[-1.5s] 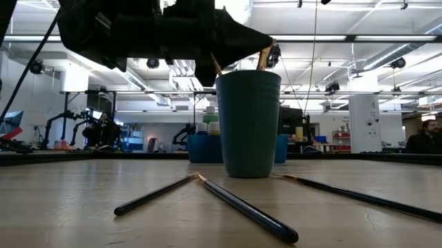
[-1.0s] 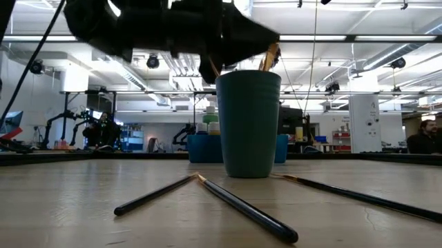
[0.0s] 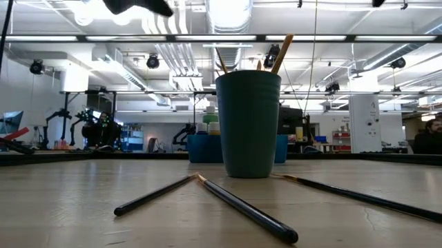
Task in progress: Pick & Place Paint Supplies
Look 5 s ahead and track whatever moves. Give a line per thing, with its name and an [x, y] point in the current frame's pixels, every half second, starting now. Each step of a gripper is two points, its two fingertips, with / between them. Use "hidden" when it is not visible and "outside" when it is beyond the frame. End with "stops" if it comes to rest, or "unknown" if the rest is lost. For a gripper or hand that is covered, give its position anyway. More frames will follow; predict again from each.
small orange paint jar: hidden hidden hidden hidden hidden hidden hidden hidden hidden [282, 66] [273, 68]
robot's left gripper: [172, 12]/outside [138, 46]/[139, 34] [127, 56]/[127, 49] [125, 57]/[126, 50] [119, 71]/[120, 66] [115, 76]/[116, 71] [113, 77]/[114, 72] [113, 77]/[114, 71] [114, 76]/[115, 71] [118, 74]/[120, 67] [124, 71]/[126, 62]
robot's right gripper: [377, 6]/[377, 6] [406, 17]/[401, 23] outside/[433, 56] outside outside outside outside outside [394, 79]/[386, 84] [299, 56]/[298, 60] [270, 70]/[270, 74]

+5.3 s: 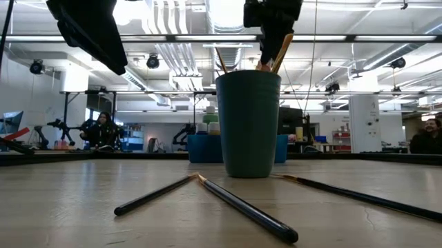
small orange paint jar: [266, 71] [261, 70] [260, 73] [259, 76] [259, 78] hidden hidden hidden hidden hidden hidden
robot's right gripper: [262, 66]/[262, 70] [259, 62]/[259, 65] [255, 63]/[255, 66] [253, 64]/[253, 67] [250, 88]/[251, 91] [250, 115]/[252, 117] [251, 123]/[252, 124] [253, 124]/[254, 125] [253, 125]/[253, 125] [253, 125]/[253, 126] [249, 116]/[249, 118]

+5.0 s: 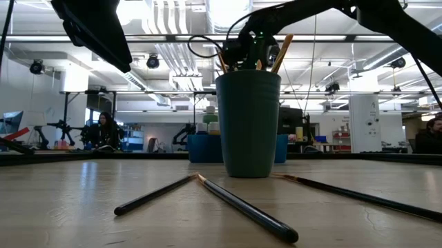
robot's left gripper: [129, 68]/[131, 60] [129, 69]/[131, 60] [142, 61]/[139, 53] [159, 86]/[173, 73] [185, 101]/[199, 91] [178, 78]/[189, 69] [161, 91]/[172, 87] [148, 106]/[156, 104] [179, 110]/[185, 103] [185, 105]/[190, 97] [191, 104]/[194, 95]
robot's right gripper: [249, 116]/[249, 118] [252, 105]/[252, 108] [274, 39]/[273, 43] [321, 13]/[320, 17] [333, 25]/[332, 29] [320, 28]/[317, 35] [294, 45]/[294, 52] [279, 65]/[283, 74] [266, 51]/[271, 64] [264, 52]/[271, 68] [263, 70]/[271, 86]

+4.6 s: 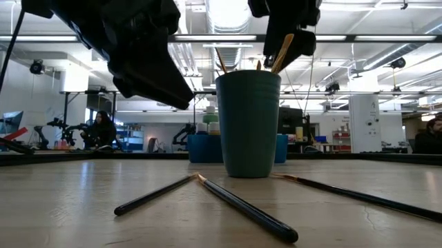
green cup: [249, 123] [249, 123] [249, 123] [249, 123] [250, 123] [251, 123] [255, 123] [258, 125] [261, 128] [268, 127] [275, 125]
wide flat paintbrush: [263, 104] [263, 104] [263, 104] [263, 104] [261, 103] [261, 102] [269, 103] [271, 109] [273, 115] [279, 115] [284, 116]
black-handled paintbrush: [360, 197] [360, 197] [360, 197] [360, 197] [360, 197] [358, 197] [345, 198] [342, 197] stops
robot's left gripper: [187, 103]/[192, 95] [191, 104]/[195, 96] [200, 98]/[202, 88] [200, 98]/[202, 88] [202, 97]/[204, 87] stops
robot's right gripper: [266, 55]/[273, 72] [264, 73]/[271, 88] [261, 73]/[269, 89] [259, 81]/[266, 96] [254, 93]/[262, 107] [246, 98]/[251, 108] [254, 103]/[254, 105] [258, 117]/[258, 118] [258, 122]/[258, 123] stops

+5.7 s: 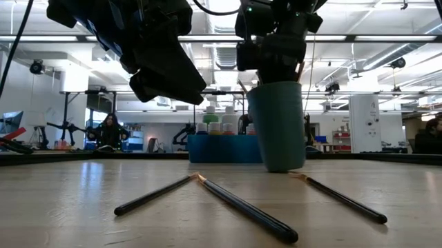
robot's left gripper: [202, 97]/[204, 84] [202, 97]/[204, 84] [202, 97]/[204, 83] [202, 97]/[205, 83] [201, 97]/[202, 82] [198, 72]/[201, 55] [196, 63]/[199, 46] [206, 40]/[209, 25] [179, 10]/outside [167, 21]/[166, 9] [159, 36]/[157, 27]
robot's right gripper: [261, 119]/[261, 119] [261, 112]/[260, 115] [261, 110]/[260, 115] [265, 79]/[264, 88] [279, 11]/[276, 21] outside outside outside/[345, 2] [339, 15]/[342, 25] [298, 82]/[325, 98] [281, 131]/[319, 146]

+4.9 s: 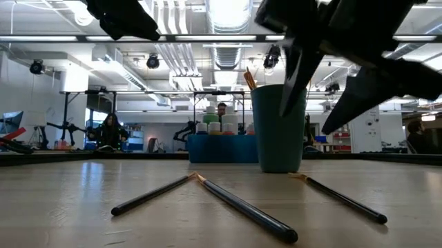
black-handled paintbrush: [340, 197] [340, 197] [342, 197] [358, 195] [361, 171] [314, 121] hidden hidden hidden [267, 15] [271, 26]
robot's left gripper: [159, 36]/[157, 26] [158, 37]/[156, 28] [158, 36]/[157, 26] [158, 36]/[157, 26] [158, 36]/[156, 25] [158, 36]/[156, 25] [157, 36]/[156, 25] [158, 36]/[156, 25] [161, 33]/[160, 23] [161, 33]/[160, 23] [164, 29]/[163, 18]
robot's right gripper: [283, 116]/[322, 132] [281, 166]/[312, 174] [282, 180]/[309, 185] [300, 187]/[312, 189] [310, 188]/[310, 188] [298, 145]/[298, 145] [270, 8]/[270, 8] outside outside outside outside

